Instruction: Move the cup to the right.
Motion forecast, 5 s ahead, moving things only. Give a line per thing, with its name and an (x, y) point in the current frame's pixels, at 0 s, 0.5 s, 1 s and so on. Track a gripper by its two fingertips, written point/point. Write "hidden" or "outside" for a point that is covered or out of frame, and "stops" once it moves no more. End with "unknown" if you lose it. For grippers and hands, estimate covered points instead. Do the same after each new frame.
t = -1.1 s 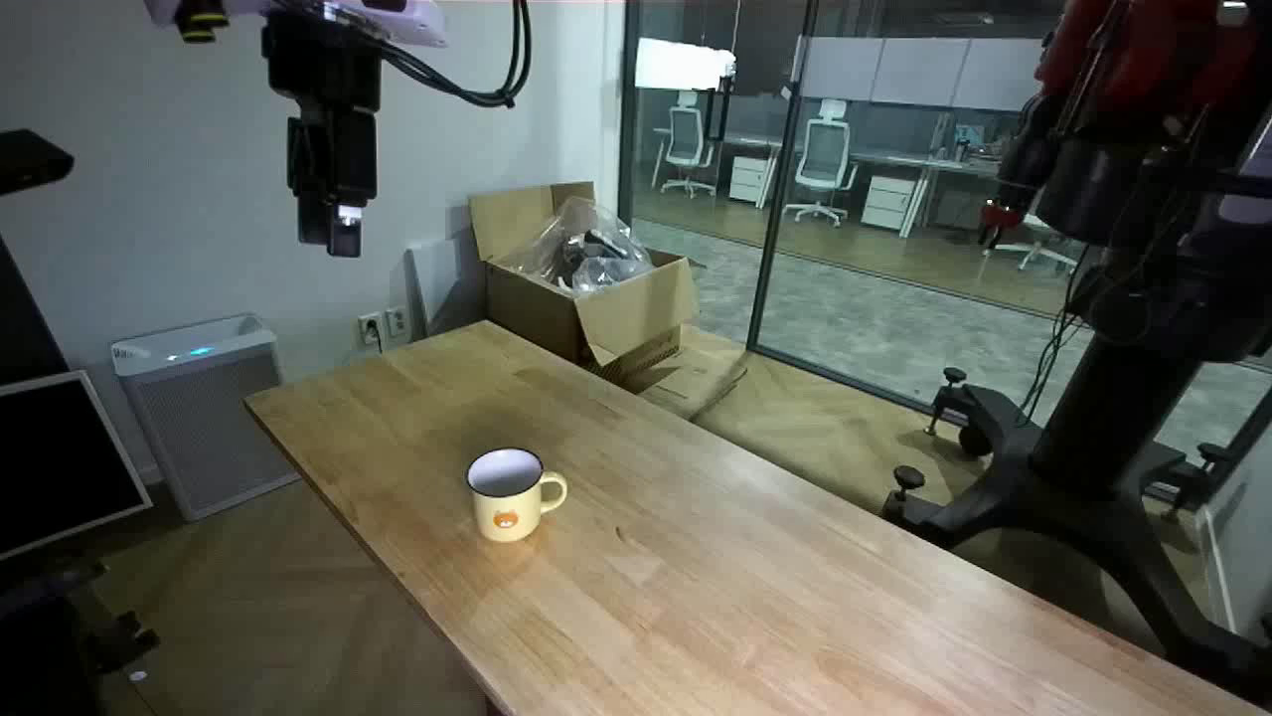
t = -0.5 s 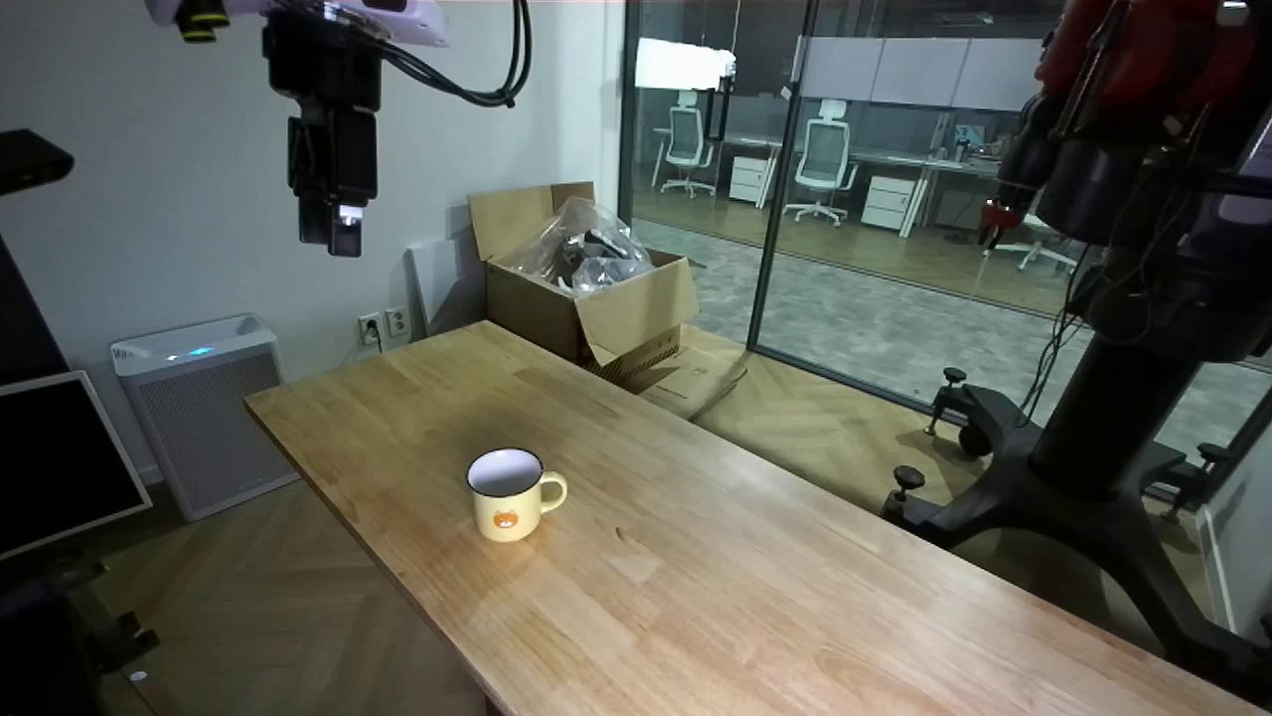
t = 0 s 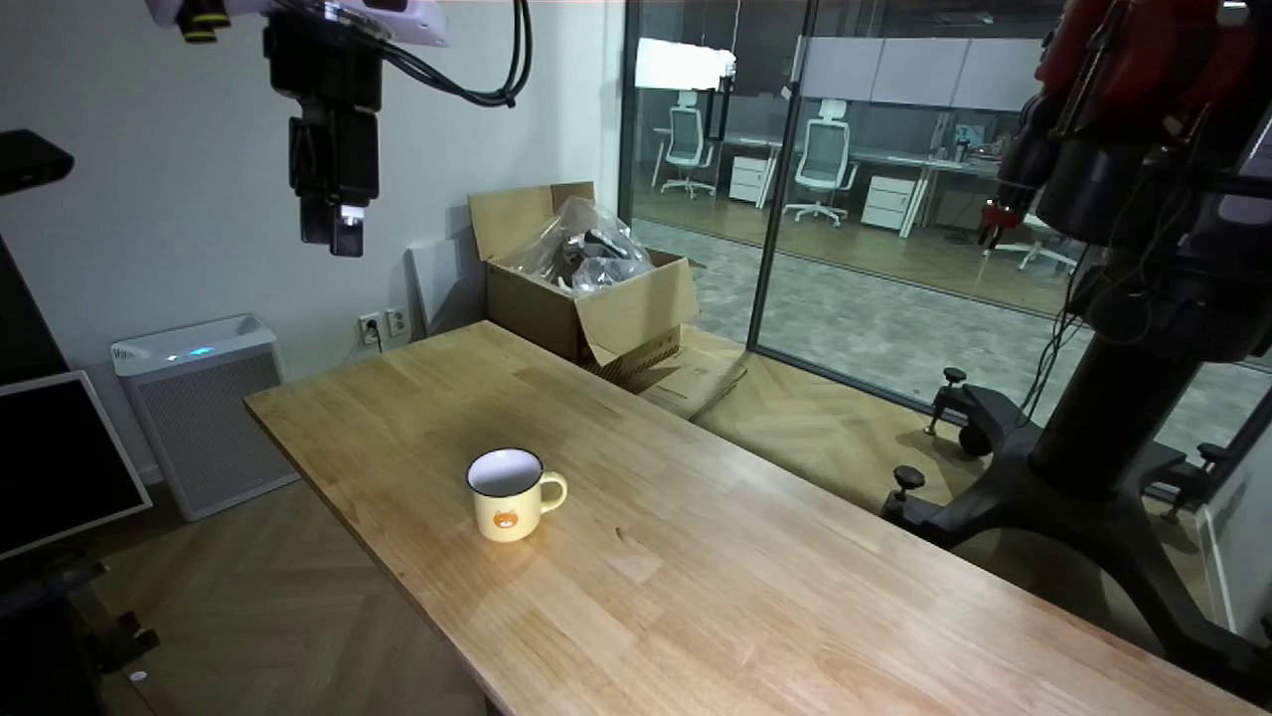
black two-finger gripper: (346, 255)/(316, 241) (512, 279)/(480, 267) (537, 364)/(505, 332) (524, 407)/(490, 369) (521, 438)/(485, 398) (528, 470)/(492, 429) (535, 503)/(499, 459) (534, 520)/(501, 476) (533, 537)/(503, 493) (523, 523)/(514, 508) (537, 520)/(533, 512)

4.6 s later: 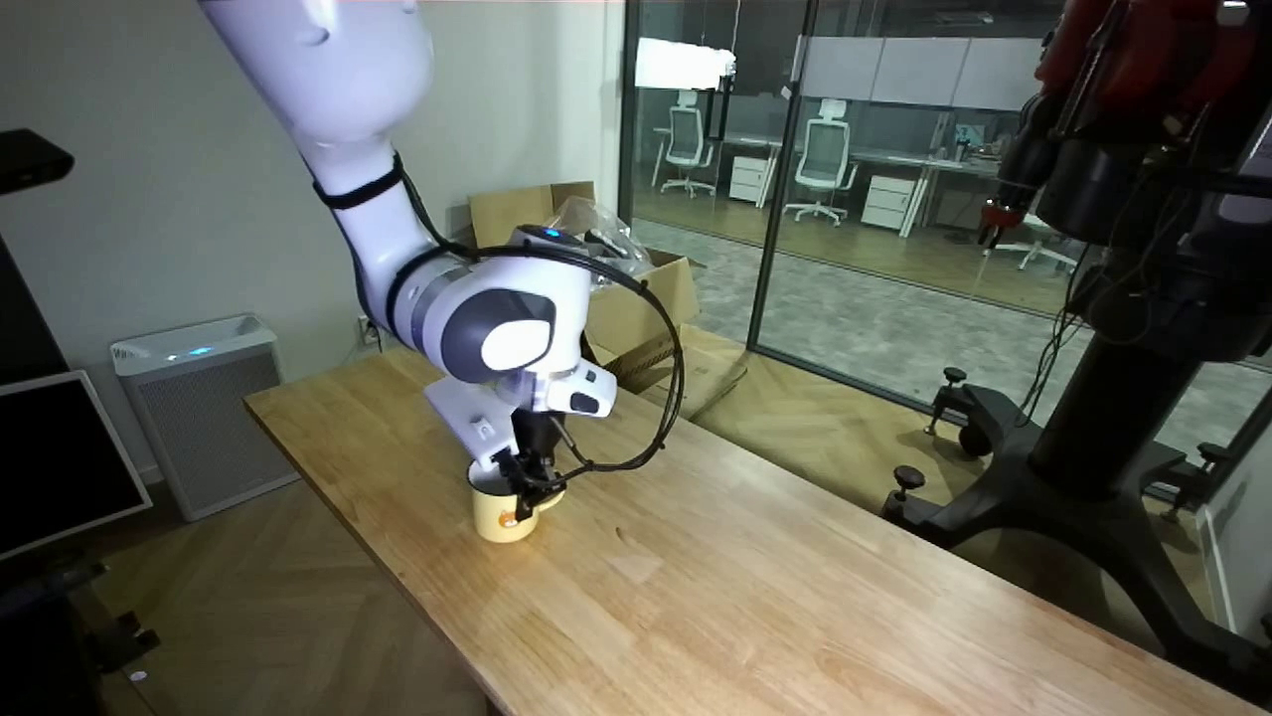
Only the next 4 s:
yellow mug with bear print: (509, 497) (530, 498) (550, 499) (596, 504) (644, 516) (666, 523) (676, 527) stops
black two-finger gripper: (521, 519)/(517, 511) (541, 521)/(537, 513) (561, 522)/(556, 514) (603, 531)/(600, 523) (647, 545)/(646, 537) (667, 554)/(666, 546) (676, 559)/(674, 551) (680, 553)/(676, 524) (684, 547)/(678, 501)

